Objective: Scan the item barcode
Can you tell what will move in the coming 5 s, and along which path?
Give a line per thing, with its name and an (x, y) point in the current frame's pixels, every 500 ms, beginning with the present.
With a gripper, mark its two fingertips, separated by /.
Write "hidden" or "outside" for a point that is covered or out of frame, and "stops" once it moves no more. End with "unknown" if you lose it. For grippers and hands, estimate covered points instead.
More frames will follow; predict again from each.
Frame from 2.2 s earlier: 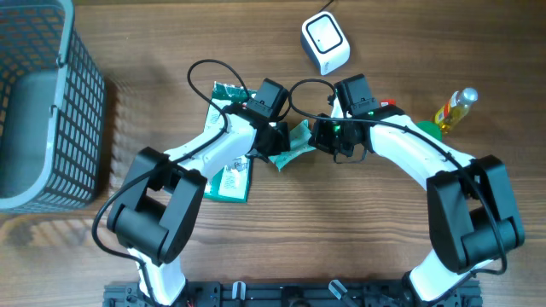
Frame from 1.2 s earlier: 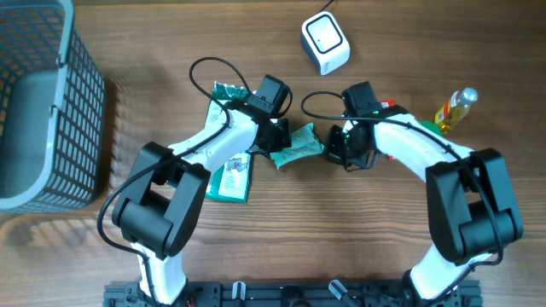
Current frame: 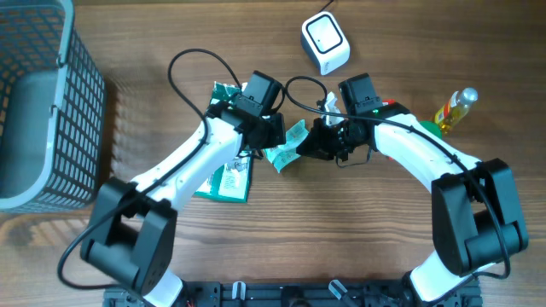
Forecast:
robot's left gripper: (274, 136)/(274, 136) (260, 134)/(260, 134) (265, 139)/(265, 139) (265, 140)/(265, 140) (266, 139)/(266, 139) (266, 139)/(266, 139) (255, 136)/(255, 136) (266, 134)/(266, 134) (279, 154)/(279, 154) (272, 146)/(272, 146) (269, 145)/(269, 145)
robot's right gripper: (298, 151)/(298, 151) (293, 144)/(293, 144) (285, 142)/(285, 142) (285, 150)/(285, 150) (284, 149)/(285, 149) (284, 155)/(284, 155) (284, 155)/(285, 155) (290, 129)/(290, 129) (290, 132)/(290, 132) (283, 139)/(283, 139) (290, 164)/(290, 164)

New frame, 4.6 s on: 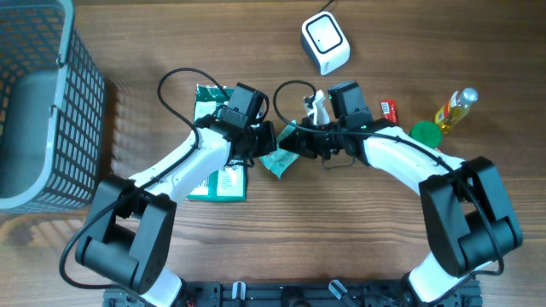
robot's left gripper: (270, 144)/(270, 144) (271, 143)/(271, 143) (262, 143)/(262, 143) (239, 144)/(239, 144) (254, 146)/(254, 146) (261, 154)/(265, 154) (259, 158)/(270, 156) (257, 159)/(272, 156) (265, 156)/(266, 155) (260, 156)/(272, 154) (268, 158)/(277, 157)
robot's right gripper: (281, 145)/(281, 145) (292, 165)/(292, 166) (295, 153)/(297, 153) (302, 141)/(331, 146) (308, 142)/(336, 149) (308, 143)/(335, 150) (308, 142)/(335, 149) (307, 142)/(335, 148) (305, 144)/(332, 151) (306, 140)/(337, 149) (304, 132)/(331, 138)

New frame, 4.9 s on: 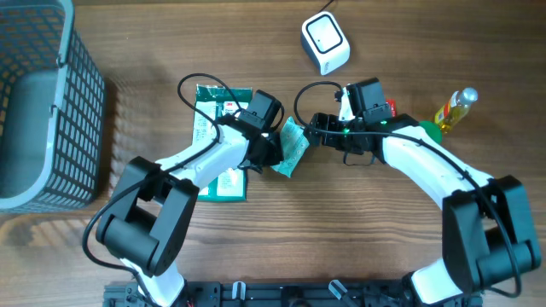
robot's left gripper: (268, 159)/(277, 157) (269, 158)/(278, 157) (272, 157)/(276, 157) (247, 134)/(254, 132) (185, 126)/(206, 112) (171, 133)/(204, 111) stops
robot's right gripper: (306, 132)/(334, 139) (294, 132)/(307, 136) (297, 139)/(299, 140) stops

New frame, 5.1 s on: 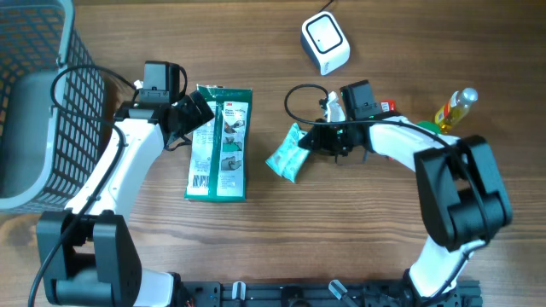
small teal wipes packet: (290, 153) (345, 45) hidden (329, 26) (311, 37) (324, 34) hidden (340, 160) (349, 161) stops
robot's right gripper: (303, 145)/(304, 145) (364, 30)/(368, 30) outside (327, 14)/(329, 13) (296, 37)/(298, 36) (313, 32)/(315, 31) (337, 47)/(340, 46) (339, 148)/(341, 147) (342, 141)/(366, 138) (306, 171)/(321, 170) (314, 182)/(328, 181)

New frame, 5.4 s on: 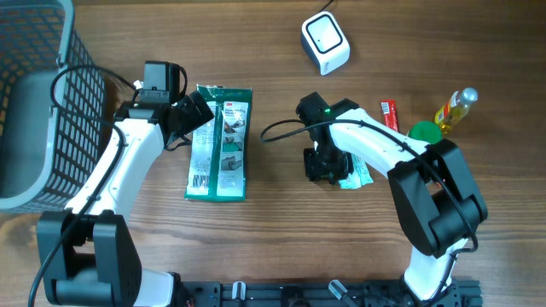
small teal wipes packet: (352, 163) (360, 159) (367, 150) (369, 135) (369, 130) (368, 125) stops
green and white 3M package: (219, 143) (219, 143) (219, 143) (219, 143) (219, 143) (219, 143) (219, 143) (219, 143) (236, 147) (254, 152) (260, 153)
robot's left gripper: (170, 133)/(204, 111) (170, 133)/(204, 111) (170, 133)/(204, 111) (170, 133)/(204, 111) (170, 133)/(204, 111) (170, 133)/(204, 111) (178, 119)/(178, 119) (150, 126)/(151, 126) (201, 140)/(202, 139) (229, 149)/(229, 149) (212, 138)/(224, 134)
robot's right gripper: (316, 180)/(330, 180) (317, 183)/(330, 182) (355, 164)/(368, 166) (332, 154)/(345, 155) (312, 145)/(328, 148) (272, 152)/(292, 154) (273, 152)/(293, 154) (272, 152)/(294, 153) (272, 152)/(295, 153) (285, 152)/(308, 154) (285, 152)/(308, 154)

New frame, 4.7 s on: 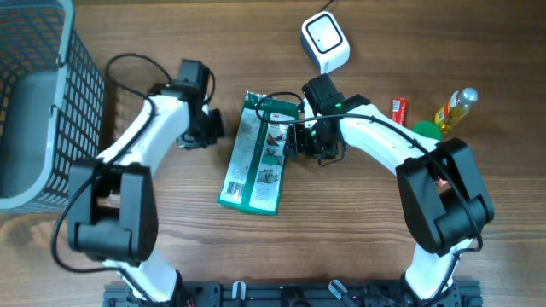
robot's left gripper: (213, 143)/(215, 142) (217, 138)/(228, 135) (228, 143)/(237, 140) (234, 143)/(241, 140) (242, 148)/(245, 147) (243, 149)/(246, 148) (243, 149)/(246, 148) (243, 149)/(246, 148) (228, 132)/(242, 127) (170, 127)/(194, 114) (157, 128)/(196, 115)
robot's right gripper: (285, 152)/(308, 154) (285, 152)/(308, 154) (285, 153)/(308, 154) (296, 148)/(317, 151) (284, 160)/(300, 164) (263, 171)/(274, 174) (257, 166)/(268, 168) (260, 165)/(266, 167) stops

